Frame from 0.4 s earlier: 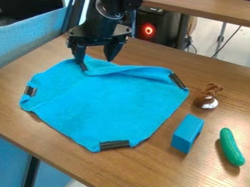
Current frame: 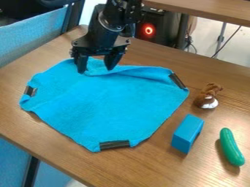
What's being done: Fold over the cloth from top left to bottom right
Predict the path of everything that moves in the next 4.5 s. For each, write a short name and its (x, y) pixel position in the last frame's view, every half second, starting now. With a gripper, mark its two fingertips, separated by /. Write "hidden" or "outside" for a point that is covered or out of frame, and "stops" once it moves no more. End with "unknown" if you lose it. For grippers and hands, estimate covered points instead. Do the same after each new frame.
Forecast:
blue cloth with black tape: (104, 101) (104, 101) (104, 101) (104, 101) (104, 101) (102, 96) (102, 96) (103, 103) (105, 109) (107, 114)
black robot gripper: (81, 73)/(109, 70) (79, 72)/(104, 67) (76, 71)/(99, 65) (74, 69)/(94, 62) (79, 68)/(85, 66) (81, 50)/(86, 49) (88, 50)/(93, 49) (92, 74)/(97, 72) (90, 97)/(94, 95) (88, 115)/(93, 113)

